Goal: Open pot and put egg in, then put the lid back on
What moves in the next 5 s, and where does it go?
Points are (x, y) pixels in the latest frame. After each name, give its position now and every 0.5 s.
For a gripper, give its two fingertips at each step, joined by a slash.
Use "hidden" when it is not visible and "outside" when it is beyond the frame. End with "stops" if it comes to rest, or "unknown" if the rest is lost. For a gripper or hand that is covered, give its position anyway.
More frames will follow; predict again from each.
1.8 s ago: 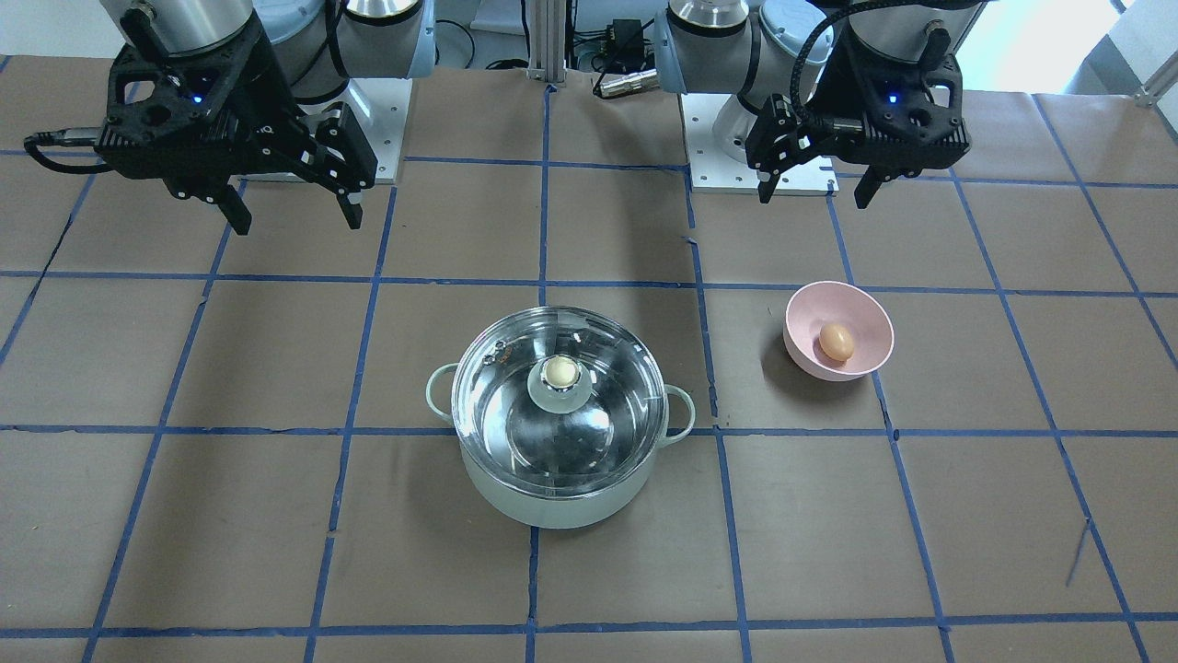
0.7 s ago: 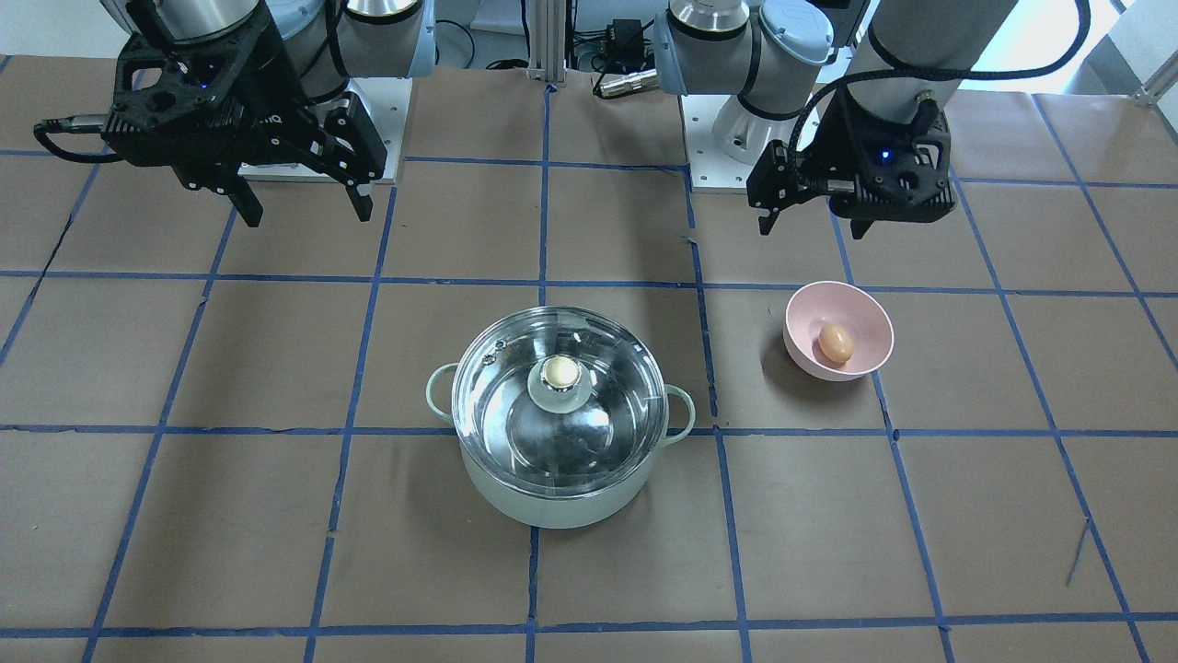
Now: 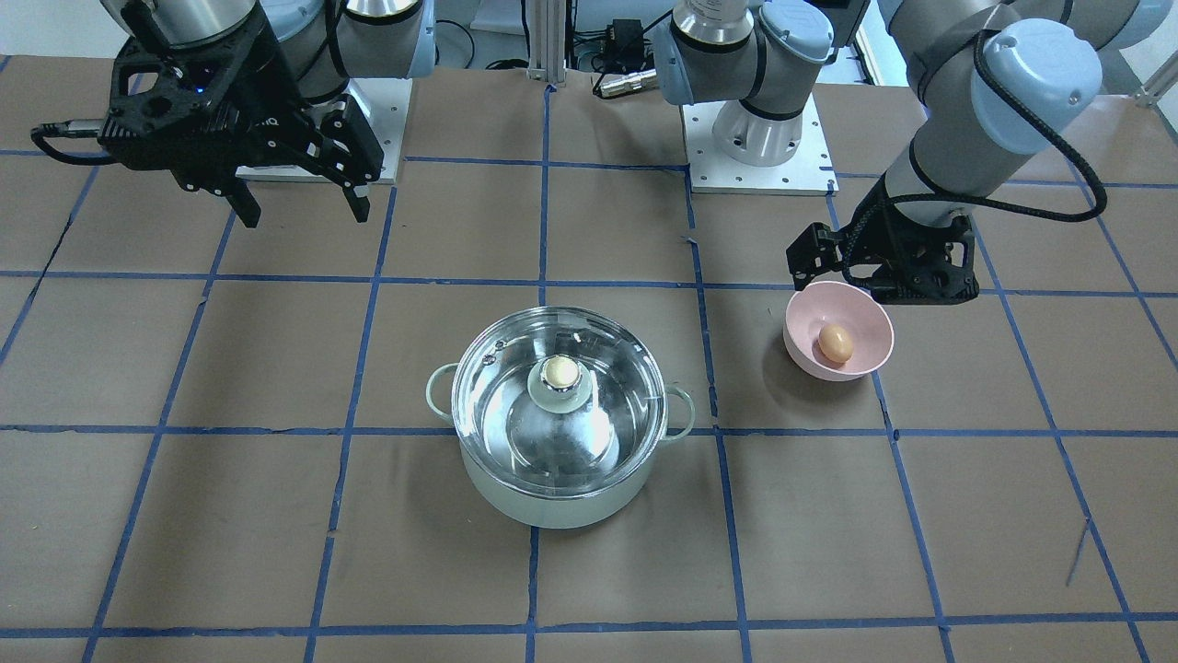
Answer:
glass pot lid: (560, 400) (560, 400) (560, 400) (560, 400) (560, 400) (560, 400) (560, 400) (560, 400) (560, 400) (554, 396) (532, 361)
robot's left gripper: (872, 285)/(800, 285) (890, 311)/(824, 318) (872, 318)/(813, 328) (857, 315)/(801, 327) (854, 314)/(800, 329) (852, 314)/(799, 330) (849, 314)/(797, 331) (849, 318)/(797, 335) (852, 327)/(800, 344) (857, 334)/(806, 351) (860, 334)/(810, 350)
robot's right gripper: (362, 217)/(260, 221) (365, 217)/(263, 220) (363, 218)/(262, 221) (377, 254)/(279, 258) (474, 410)/(376, 415) (591, 417)/(507, 418) (604, 388)/(529, 391) (600, 385)/(537, 387) (587, 381)/(535, 383) (573, 385)/(529, 386) (571, 373)/(527, 374)

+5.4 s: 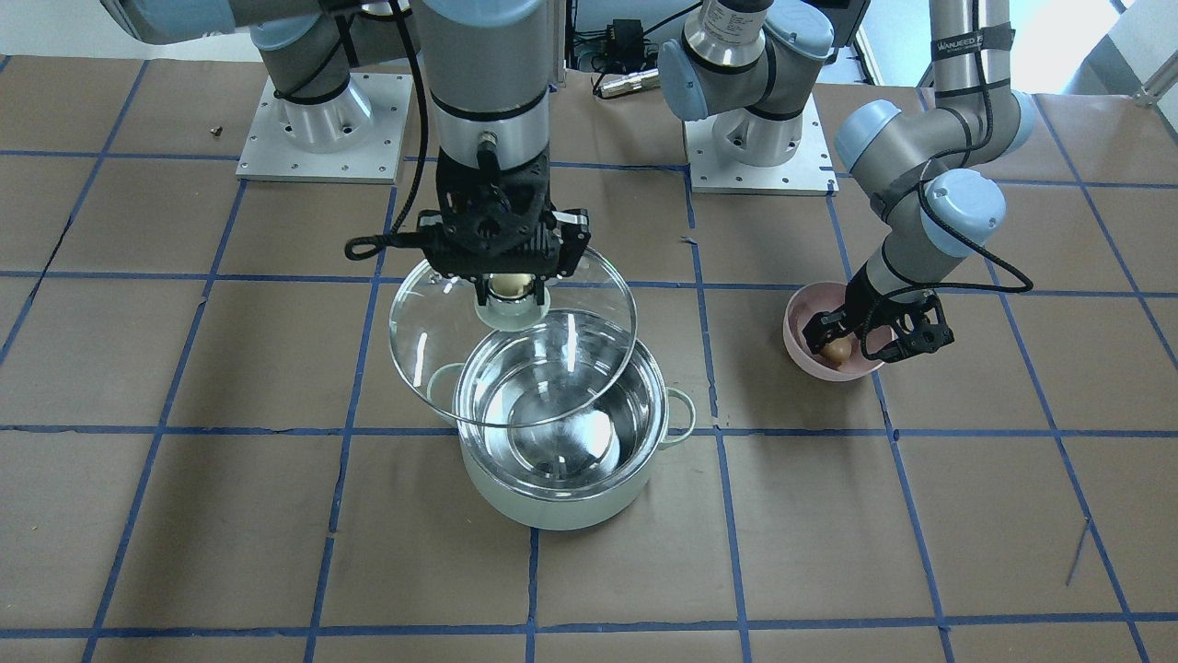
glass pot lid: (513, 331) (403, 276) (315, 233) (295, 231) (292, 229) (293, 225) (293, 222) (293, 219) stops
brown egg: (837, 346) (837, 346) (837, 346) (837, 346) (846, 348) (860, 352) (793, 368) (699, 387) (617, 404) (620, 410) (623, 417)
robot's left gripper: (854, 334)/(810, 349) (846, 333)/(808, 346) (843, 335)/(811, 345) (839, 337)/(814, 345) (847, 341)/(821, 349) (866, 345)/(838, 354) (829, 344)/(795, 352) (704, 370)/(666, 369) (632, 396)/(595, 391) (630, 396)/(595, 391) (645, 399)/(597, 394)
robot's right gripper: (537, 303)/(488, 303) (407, 208)/(354, 203) (326, 198)/(269, 197) (314, 195)/(257, 195) (315, 194)/(257, 194) (315, 192)/(257, 192) (315, 186)/(258, 185) stops

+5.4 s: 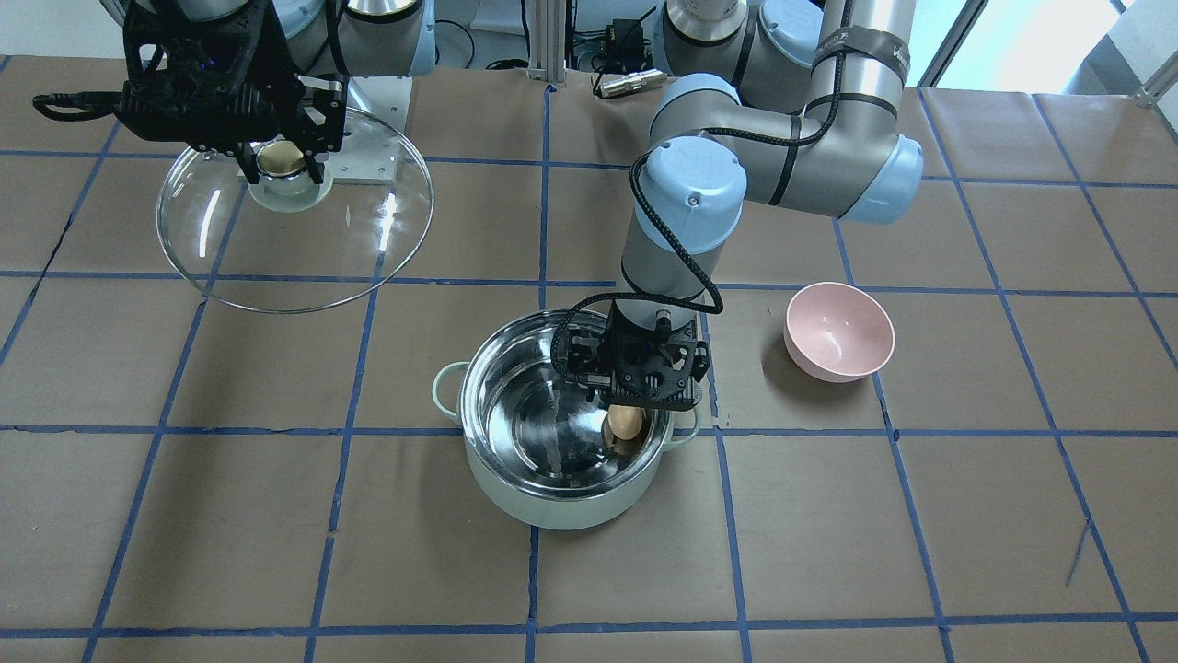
robot's left gripper: (654, 400)/(592, 395) (699, 362)/(623, 357) (797, 267)/(712, 263) (869, 203)/(778, 203) (864, 205)/(775, 200) stops

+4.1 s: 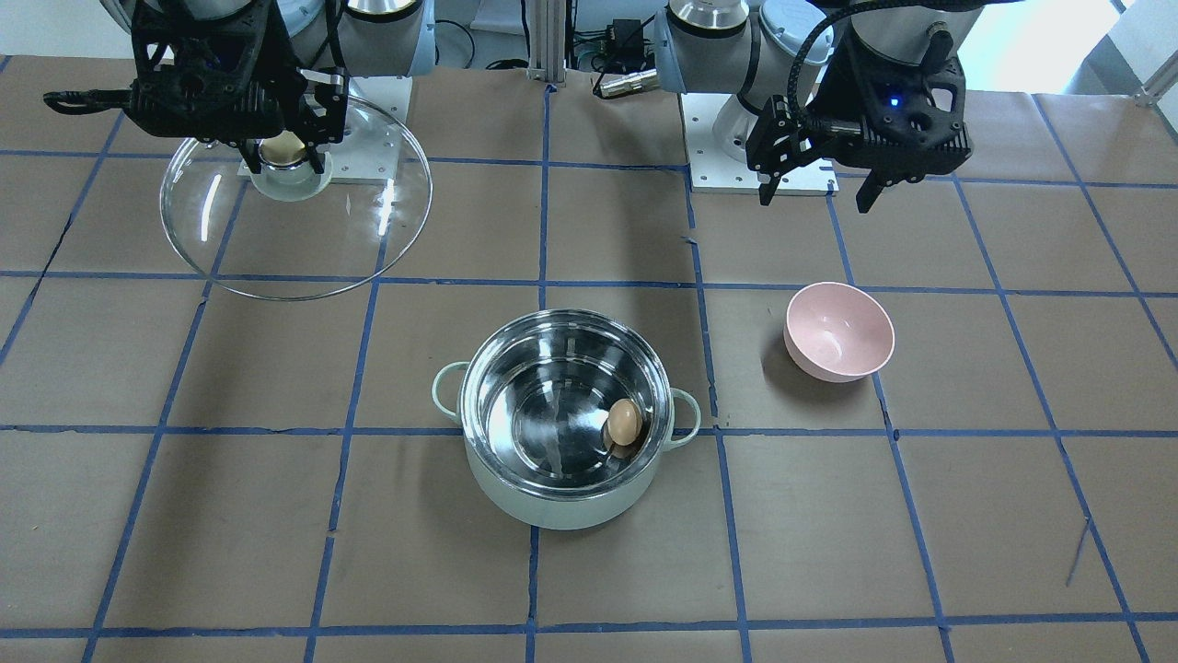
glass pot lid: (294, 197) (297, 195) (299, 194) (300, 196) (301, 198) (359, 252) (448, 323) (536, 378) (561, 394) stops
robot's left gripper: (856, 207)/(767, 200) (856, 207)/(767, 200) (856, 207)/(767, 199) (856, 206)/(768, 199) (856, 207)/(768, 200) (857, 206)/(768, 200) (866, 203)/(776, 197) (876, 199)/(786, 196) stops
robot's right gripper: (318, 166)/(262, 165) (319, 163)/(263, 162) (319, 163)/(264, 162) (318, 163)/(263, 162) (319, 166)/(264, 164) (350, 202)/(295, 202) (506, 311)/(456, 313) (576, 363)/(532, 363) (588, 367)/(545, 367) stops

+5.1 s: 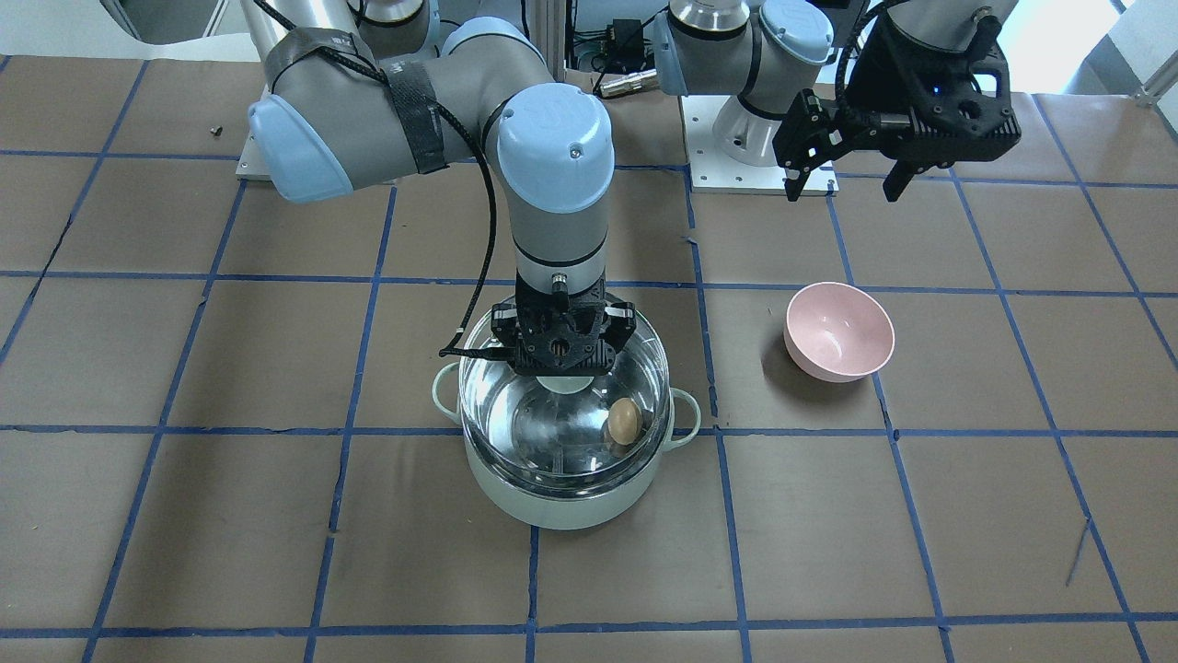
robot's right gripper: (586, 367)/(544, 367) (589, 377)/(546, 377) (589, 379)/(546, 379) (594, 379)/(543, 380) (588, 370)/(502, 370) (430, 248)/(332, 240) (372, 190)/(273, 184) (376, 184)/(276, 181) stops

